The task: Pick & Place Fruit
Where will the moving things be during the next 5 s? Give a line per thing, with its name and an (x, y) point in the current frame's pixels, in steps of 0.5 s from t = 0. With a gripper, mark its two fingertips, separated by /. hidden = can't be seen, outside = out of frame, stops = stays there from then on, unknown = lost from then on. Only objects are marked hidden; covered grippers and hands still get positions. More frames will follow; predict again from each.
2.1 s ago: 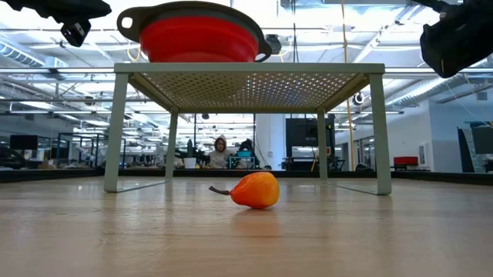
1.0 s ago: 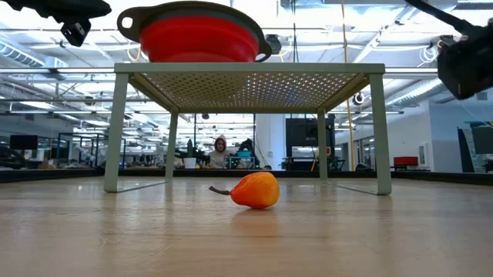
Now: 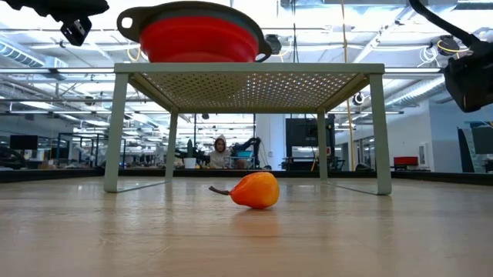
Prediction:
robot's left gripper: (107, 6)/(106, 4) (107, 6)/(106, 4) (107, 6)/(106, 4) outside outside outside outside outside outside outside outside
robot's right gripper: outside outside outside outside/(487, 45) outside outside outside stops

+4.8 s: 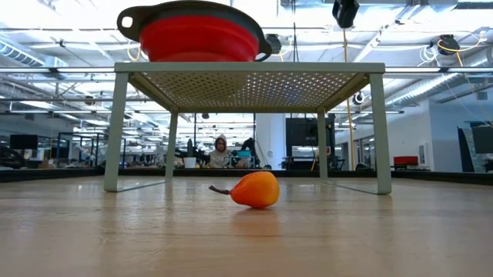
robot's left gripper: outside outside outside outside outside outside outside (208, 16)/(208, 8) (204, 38)/(205, 31) (204, 48)/(206, 42) (204, 49)/(206, 41)

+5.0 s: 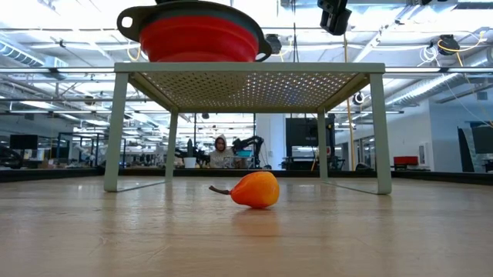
robot's left gripper: (204, 49)/(206, 41) (189, 16)/outside outside outside outside outside outside (91, 9)/outside stops

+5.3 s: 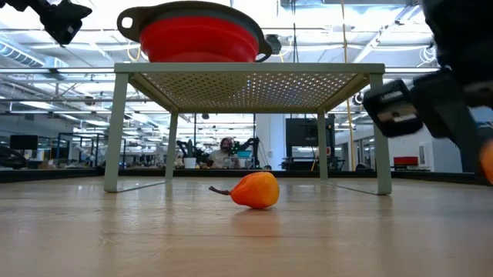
orange peach: (491, 162) (426, 72) hidden hidden hidden hidden hidden hidden hidden hidden hidden
robot's left gripper: (89, 10)/outside (89, 11)/outside (89, 11)/outside (90, 9)/outside (86, 3)/outside stops
robot's right gripper: outside/(485, 174) (425, 39)/(385, 58) outside outside outside outside outside outside outside/(210, 10) (211, 6)/(213, 18) (209, 0)/(213, 20)

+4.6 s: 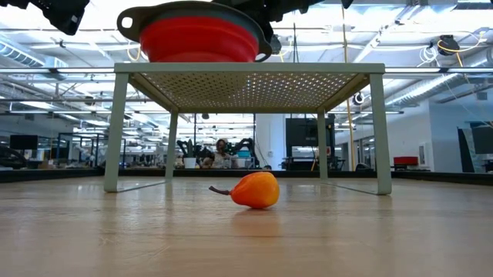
orange-red pear: (253, 190) (253, 190) (253, 190) (253, 190) (253, 190) (253, 190) (253, 190) (253, 190) (253, 190) (253, 190) (264, 192)
robot's left gripper: (86, 1)/outside (86, 1)/outside (86, 1)/outside (86, 2)/outside (85, 2)/outside (85, 3)/outside (83, 13)/outside (80, 21)/outside stops
robot's right gripper: (211, 6)/(213, 18) outside/(213, 18) outside outside outside outside outside (254, 97)/(254, 97) (232, 118)/(233, 127) (244, 134)/(248, 149) (238, 153)/(246, 162)

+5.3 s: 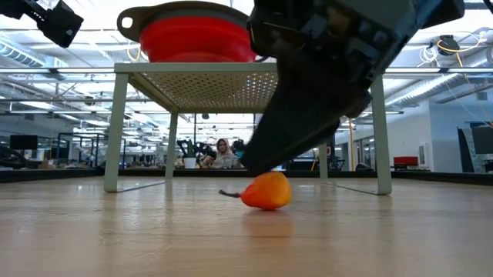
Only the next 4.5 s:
orange-red pear: (265, 192) (263, 192) (267, 192) (247, 151) (197, 50) hidden hidden hidden hidden hidden
robot's right gripper: (251, 159)/(257, 167) (272, 175)/(275, 179) (259, 197)/(265, 198) (261, 199)/(265, 200) (212, 124)/(219, 145) outside outside outside outside outside

